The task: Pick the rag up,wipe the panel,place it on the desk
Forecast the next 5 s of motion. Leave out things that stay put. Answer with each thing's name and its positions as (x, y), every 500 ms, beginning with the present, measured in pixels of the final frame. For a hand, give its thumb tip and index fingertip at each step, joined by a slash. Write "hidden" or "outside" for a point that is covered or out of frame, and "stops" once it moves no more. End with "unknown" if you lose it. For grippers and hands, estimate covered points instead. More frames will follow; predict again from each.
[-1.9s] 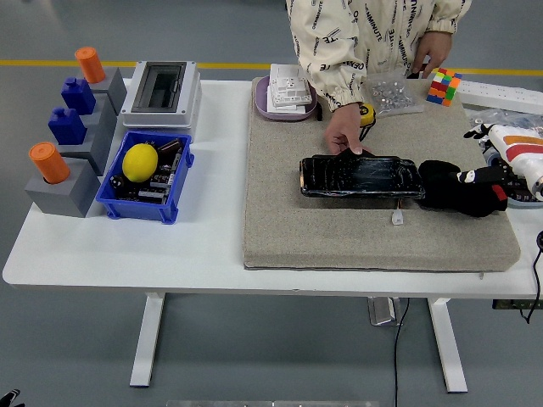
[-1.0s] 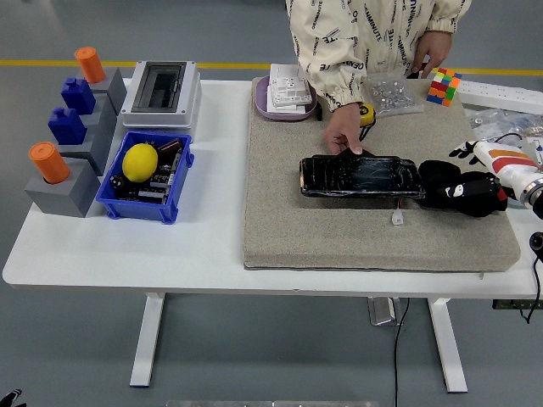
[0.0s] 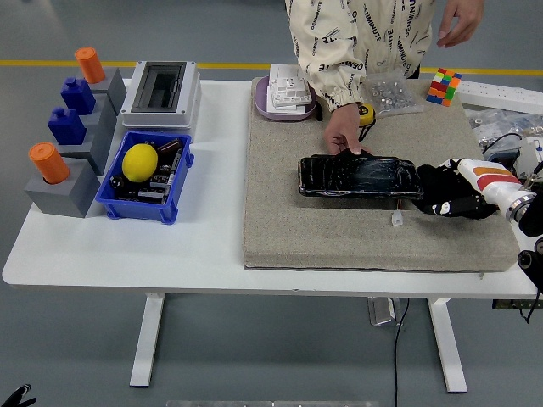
right robot hand: (425, 209)/(434, 176) (423, 212)/(431, 179) (430, 201)/(439, 166) (439, 184)/(451, 146) (441, 193)/(454, 156) (444, 206)/(455, 173) (442, 205)/(453, 174) (438, 204)/(452, 174) (435, 204)/(452, 176) (434, 203)/(454, 176) (437, 205)/(458, 178)
left robot hand: (36, 399)/(30, 386) (39, 397)/(34, 384) (43, 396)/(37, 382) (45, 395)/(39, 381) stops
human hand on the right: (441, 36)/(439, 45) (447, 62)/(437, 79) (448, 98)/(433, 118) (478, 131)/(456, 162) (482, 127)/(465, 150) (501, 51)/(490, 67) (496, 43)/(490, 51) (457, 54)/(460, 57) (430, 61)/(440, 59) (423, 64)/(433, 60) (420, 65)/(431, 62)

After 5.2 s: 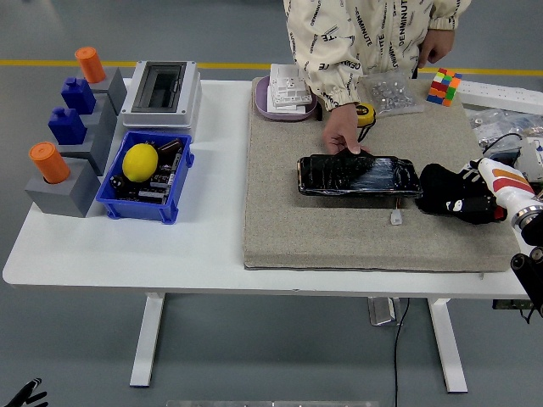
black rag: (462, 193) (463, 193) (469, 190) (475, 177) (469, 159) (456, 159) (449, 162) (461, 151) (449, 150) (444, 156) (433, 160)
right robot hand: (440, 206)/(460, 179) (443, 205)/(462, 179) (451, 201)/(469, 173) (458, 188)/(473, 159) (453, 171)/(467, 141) (441, 172)/(454, 141) (435, 175)/(445, 144) (447, 163)/(457, 131) (435, 162)/(443, 130) (431, 168)/(437, 135) (421, 172)/(425, 139)
left robot hand: (47, 393)/(41, 380) (47, 393)/(41, 380) (47, 393)/(41, 379) (45, 394)/(39, 380) (40, 398)/(34, 385) (32, 405)/(26, 392) (28, 405)/(23, 395) (26, 405)/(21, 396) stops

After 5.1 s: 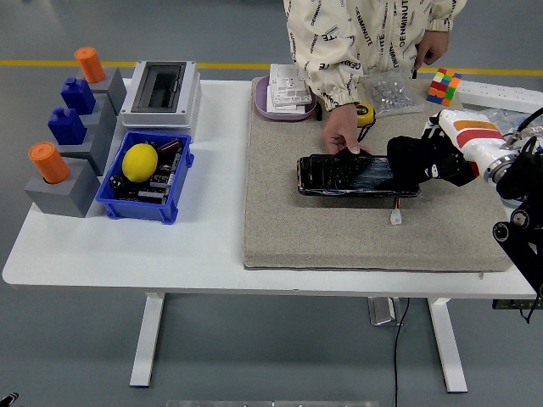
black rag: (431, 160) (415, 165) (395, 166) (364, 165) (333, 168) (317, 170) (342, 172) (387, 169) (418, 169) (409, 167) (375, 169)
right robot hand: (418, 173)/(423, 140) (403, 177)/(407, 144) (383, 178)/(387, 146) (353, 177)/(355, 144) (322, 181)/(323, 148) (307, 183)/(307, 150) (331, 186)/(333, 153) (375, 182)/(379, 148) (405, 181)/(412, 147) (397, 180)/(402, 147) (364, 182)/(368, 149)
left robot hand: (23, 405)/(18, 394) (24, 405)/(20, 393) (23, 405)/(18, 394) (23, 405)/(18, 391) (25, 402)/(20, 387) stops
human hand on the right: (416, 69)/(427, 64) (416, 68)/(427, 64) (417, 68)/(428, 63) (417, 68)/(428, 63) (417, 67)/(428, 63) (418, 68)/(428, 63) (422, 66)/(430, 62) (422, 57)/(426, 59) (424, 49)/(426, 52) (426, 41)/(427, 45) outside

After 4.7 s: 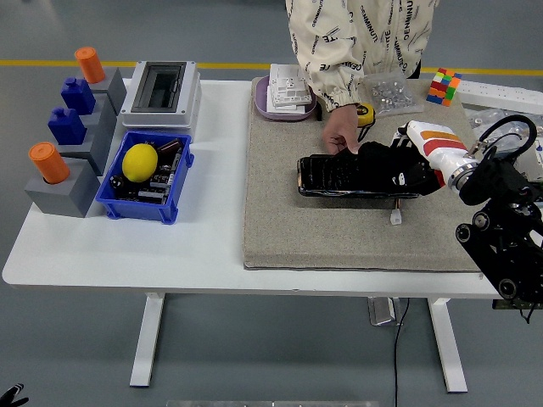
black rag: (399, 168) (360, 170) (326, 177) (309, 183) (344, 174) (400, 168) (434, 165) (417, 168) (380, 171) (337, 176) (303, 188)
right robot hand: (387, 181)/(392, 148) (349, 182)/(351, 149) (316, 192)/(316, 159) (301, 198)/(299, 164) (333, 187)/(335, 153) (387, 181)/(393, 148) (419, 177)/(427, 144) (403, 181)/(410, 148) (367, 186)/(372, 153) (325, 192)/(326, 159) (296, 204)/(292, 170)

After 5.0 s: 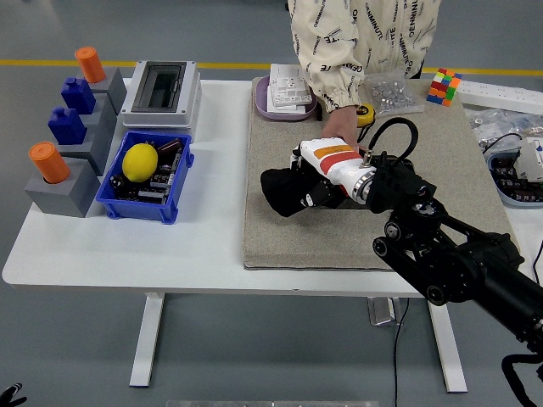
black rag: (303, 188) (317, 183) (351, 176) (398, 172) (440, 173) (456, 174) (469, 171) (471, 170) (468, 173) (462, 183) (460, 184)
right robot hand: (296, 204)/(292, 170) (310, 198)/(307, 164) (340, 189)/(341, 156) (383, 186)/(389, 153) (424, 186)/(433, 154) (442, 187)/(451, 154) (455, 183)/(465, 151) (456, 182)/(467, 150) (452, 183)/(468, 152) (446, 185)/(462, 159) (444, 185)/(459, 155)

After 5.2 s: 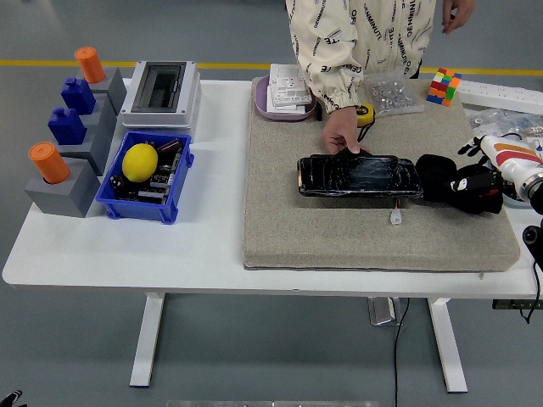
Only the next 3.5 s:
human hand on the right: (445, 24)/(444, 32) (445, 54)/(441, 65) (437, 128)/(422, 133) (440, 159)/(417, 156) (439, 161)/(418, 161) (438, 161)/(417, 166) (437, 162)/(416, 166) (442, 160)/(422, 163)

